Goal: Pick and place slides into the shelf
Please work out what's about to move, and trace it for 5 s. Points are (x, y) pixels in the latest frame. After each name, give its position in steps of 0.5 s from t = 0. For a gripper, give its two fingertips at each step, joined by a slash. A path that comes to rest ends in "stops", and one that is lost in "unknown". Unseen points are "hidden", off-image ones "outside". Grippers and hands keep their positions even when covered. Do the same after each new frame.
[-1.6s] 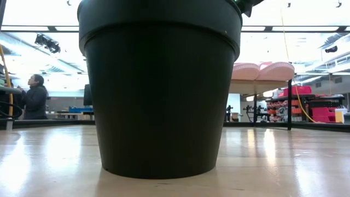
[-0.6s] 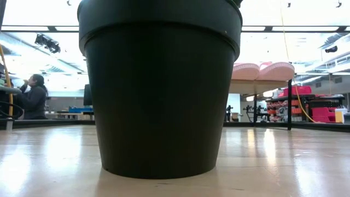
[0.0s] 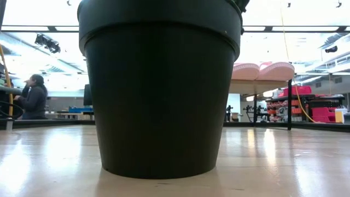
robot's left gripper: (148, 26)/(149, 25) (148, 26)/(150, 25) (148, 25)/(150, 24) (148, 25)/(150, 24) (150, 24)/(152, 23) (151, 23)/(153, 22) (153, 21)/(154, 20) stops
robot's right gripper: (212, 44)/(217, 46) (215, 48)/(220, 51) (202, 62)/(202, 63) (194, 71)/(194, 71) (195, 74)/(195, 74) (197, 75)/(197, 75) (197, 75)/(197, 75) (196, 78)/(196, 78) (196, 76)/(196, 76) (195, 74)/(197, 76) (212, 47)/(212, 48)

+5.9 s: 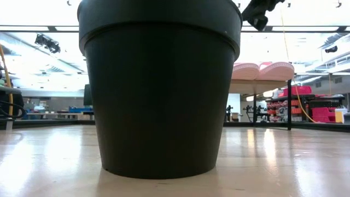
robot's left gripper: (169, 16)/(169, 15) (137, 15)/(137, 15) (110, 3)/(110, 3) outside (92, 16)/(92, 16) (93, 21)/(93, 20) (88, 33)/(88, 33) (89, 39)/(87, 35) stops
robot's right gripper: (238, 21)/(238, 21) (240, 28)/(240, 28) (232, 30)/(232, 30) (229, 30)/(229, 30) (229, 31)/(229, 31) (229, 30)/(229, 30) (244, 25)/(244, 25) (265, 14)/(265, 14) outside (278, 8)/(278, 8) (278, 9)/(278, 9)

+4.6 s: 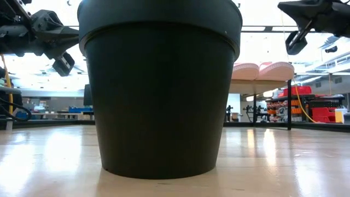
robot's right gripper: (278, 7)/(278, 7) (279, 7)/(279, 7) (285, 2)/(285, 2) (276, 24)/(276, 24) (276, 35)/(276, 35) (280, 47)/(280, 48) stops

